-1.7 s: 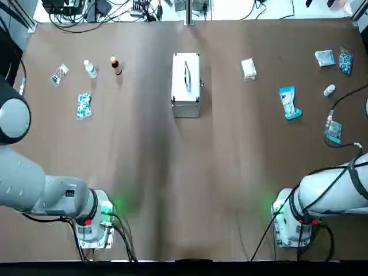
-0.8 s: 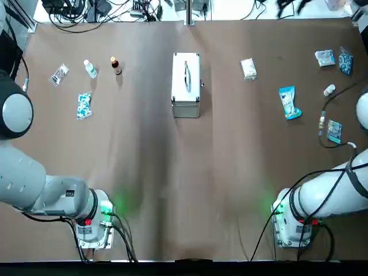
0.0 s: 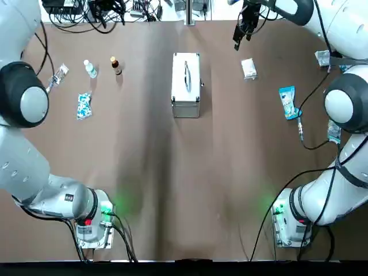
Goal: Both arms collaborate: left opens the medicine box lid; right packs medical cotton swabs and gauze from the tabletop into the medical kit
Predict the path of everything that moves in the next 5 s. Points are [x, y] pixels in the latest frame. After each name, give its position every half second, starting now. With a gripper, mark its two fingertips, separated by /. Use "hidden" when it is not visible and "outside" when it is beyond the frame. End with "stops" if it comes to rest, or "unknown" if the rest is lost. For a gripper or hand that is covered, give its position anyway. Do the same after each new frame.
silver medicine box lid: [186, 79] [186, 79] [186, 79] [186, 79] [186, 79] [186, 79] [186, 78] [186, 78] [185, 76] [182, 72] [178, 68]
left gripper: [105, 28]/[124, 25] [129, 34]/[148, 30] [151, 51]/[168, 47] [171, 69]/[186, 64] [175, 73]/[187, 69] [179, 77]/[187, 74] [180, 76]/[187, 73] [182, 74]/[187, 73] [182, 72]/[185, 70] [177, 67]/[180, 66] [169, 64]/[173, 63]
right gripper: [236, 50]/[248, 40] [227, 58]/[233, 46] [221, 64]/[222, 51] [214, 70]/[212, 56] [210, 79]/[207, 65] [206, 87]/[202, 74] [204, 88]/[201, 77] [203, 88]/[201, 79] stops

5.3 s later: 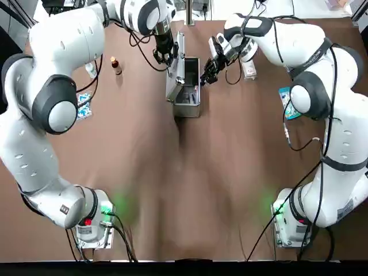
silver medicine box lid: [175, 67] [174, 67] [169, 68] [164, 68] stops
left gripper: [167, 65]/[171, 64] [165, 66]/[169, 64] [157, 60]/[163, 57] [148, 53]/[157, 49] [122, 40]/[139, 37] [105, 27]/[123, 25] [84, 13]/[103, 10] outside outside outside outside
right gripper: [202, 86]/[200, 81] [202, 86]/[200, 81] [202, 86]/[200, 81] [201, 86]/[200, 81] [202, 87]/[200, 81] [214, 70]/[210, 59] [231, 45]/[229, 33] [251, 25]/[253, 15] [268, 18]/[277, 12] [280, 22]/[295, 20] [285, 44]/[301, 43]

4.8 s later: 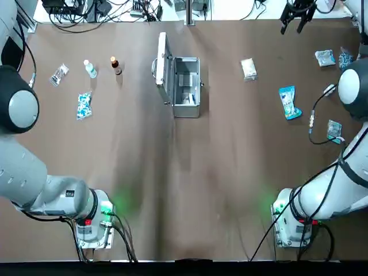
blue cotton swab packet: [289, 103] [289, 103] [289, 103] [289, 103] [289, 103] [289, 103] [289, 103] [282, 88] [256, 59] [217, 54] [193, 71]
right gripper: [282, 34]/[299, 33] [289, 58]/[305, 59] [291, 82]/[303, 82] [288, 95]/[299, 96] [288, 101]/[296, 101] [288, 103]/[294, 103] [289, 102]/[292, 102] [282, 86]/[285, 86] [256, 56]/[259, 57] [217, 54]/[220, 55] [194, 68]/[197, 69]

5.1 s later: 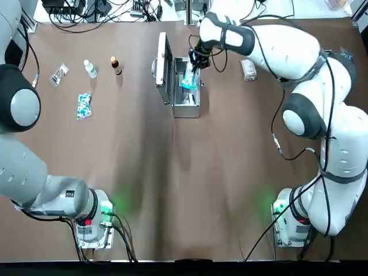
blue cotton swab packet: [190, 74] [187, 88] stops
white gauze packet: [249, 69] [249, 69] [249, 69] [249, 69] [249, 69] [249, 69] [249, 69] [246, 68] [242, 68] [226, 67] [206, 67]
right gripper: [191, 71]/[195, 72] [186, 69]/[197, 75] [213, 56]/[225, 61] [231, 54]/[244, 56] [242, 59]/[255, 59] [244, 67]/[257, 65] [243, 70]/[255, 69] [244, 67]/[251, 66] [239, 64]/[246, 64] [224, 62]/[231, 63] [205, 60]/[213, 63]

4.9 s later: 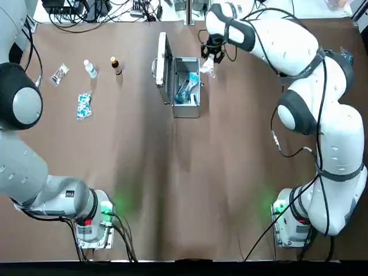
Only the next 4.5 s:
white gauze packet: [208, 66] [192, 78] [185, 87] [182, 86] stops
right gripper: [207, 59]/[215, 61] [190, 70]/[198, 73] [179, 72]/[195, 76] [198, 60]/[214, 65] [252, 33]/[269, 34] [278, 20]/[295, 21] [286, 14]/[303, 17] [292, 11]/[310, 12] outside outside

